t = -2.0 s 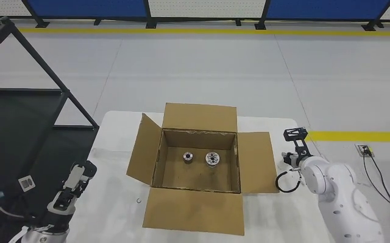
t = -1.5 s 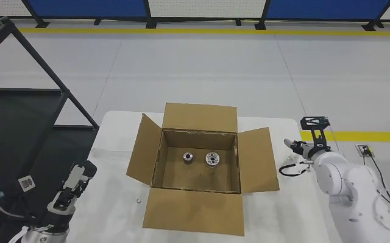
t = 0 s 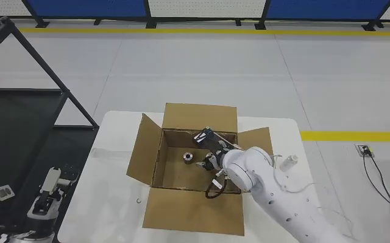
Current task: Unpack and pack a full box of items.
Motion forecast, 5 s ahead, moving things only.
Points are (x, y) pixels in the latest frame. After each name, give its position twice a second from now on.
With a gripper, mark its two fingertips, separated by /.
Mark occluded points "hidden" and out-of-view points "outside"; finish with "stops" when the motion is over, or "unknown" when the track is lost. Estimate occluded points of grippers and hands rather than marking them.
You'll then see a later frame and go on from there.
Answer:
large round metal flange: (212, 159) (212, 159) (212, 159) (219, 155) (225, 151) (232, 148) (266, 164) (300, 180) (294, 183) stops
robot's right gripper: (196, 166)/(223, 144) (198, 163)/(226, 145) (198, 166)/(225, 149) (206, 162)/(218, 154) (202, 160)/(215, 152) (224, 150)/(242, 141) (296, 153)/(316, 151) (294, 180)/(311, 178) (287, 182)/(303, 180) (285, 184)/(301, 181) (284, 184)/(301, 181)

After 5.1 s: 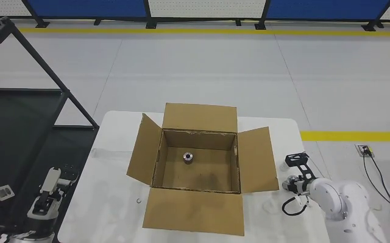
small metal cylinder: (188, 158) (188, 158) (188, 158) (188, 158) (188, 158) hidden hidden (188, 158) (188, 157) (187, 152) (189, 149)
robot's right gripper: (283, 184)/(302, 181) (279, 176)/(314, 173) (277, 144)/(313, 139) (200, 173)/(231, 146) (177, 169)/(204, 142) (171, 170)/(198, 145) (173, 164)/(199, 143) (178, 161)/(199, 148) (181, 162)/(193, 154) (183, 155)/(189, 150) (185, 150)/(191, 145)

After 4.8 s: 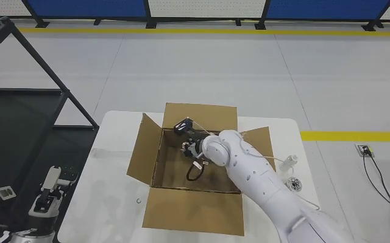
small metal cylinder: (186, 147) (193, 151) (198, 156) (247, 140) (296, 162) (289, 183) (284, 194) (282, 195) (282, 196) (282, 196) hidden
robot's right gripper: (182, 150)/(188, 145) (193, 157)/(200, 151) (193, 157)/(199, 152) (242, 141)/(251, 137) (293, 162)/(301, 161) (285, 187)/(292, 184) (280, 196)/(287, 193) (278, 195)/(285, 193) (274, 197)/(290, 193) (265, 203)/(289, 189) (246, 182)/(251, 179)

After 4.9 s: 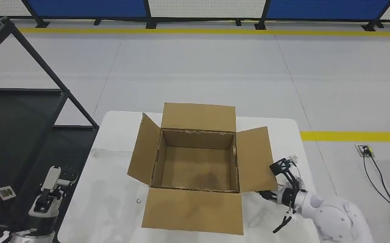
robot's right gripper: (247, 186)/(257, 180) (249, 177)/(249, 177) (246, 188)/(246, 188) (239, 195)/(239, 195) (236, 197)/(236, 197) (241, 196)/(242, 196) (253, 210)/(266, 185) (256, 210)/(272, 181) (289, 196)/(317, 177) (292, 200)/(320, 180) (278, 219)/(301, 192)

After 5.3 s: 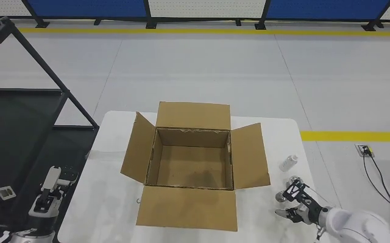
small metal cylinder: (282, 196) (282, 196) (282, 195) (267, 181) (253, 168) (214, 162) (206, 162) (206, 162) (206, 162) (201, 161) (177, 156)
robot's right gripper: (276, 214)/(296, 192) (273, 205)/(290, 189) (278, 195)/(283, 190) (285, 179)/(293, 172) (248, 170)/(256, 162) (196, 157)/(203, 149) (196, 157)/(203, 149) (196, 157)/(203, 149) (196, 157)/(203, 149) (196, 159)/(203, 151) (174, 154)/(180, 147)

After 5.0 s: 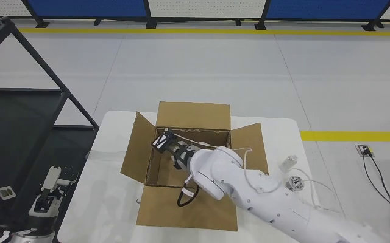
small metal cylinder: (177, 156) (171, 153) (177, 154) (183, 158) (184, 160) hidden hidden hidden (184, 160) stops
robot's right gripper: (174, 154)/(180, 147) (167, 153)/(173, 146) (173, 155)/(178, 150) (178, 159)/(183, 154) (180, 163)/(186, 157) (171, 168)/(193, 145) (167, 164)/(191, 140) (170, 167)/(198, 141) (182, 158)/(214, 134) (278, 160)/(321, 156) (287, 182)/(320, 186)

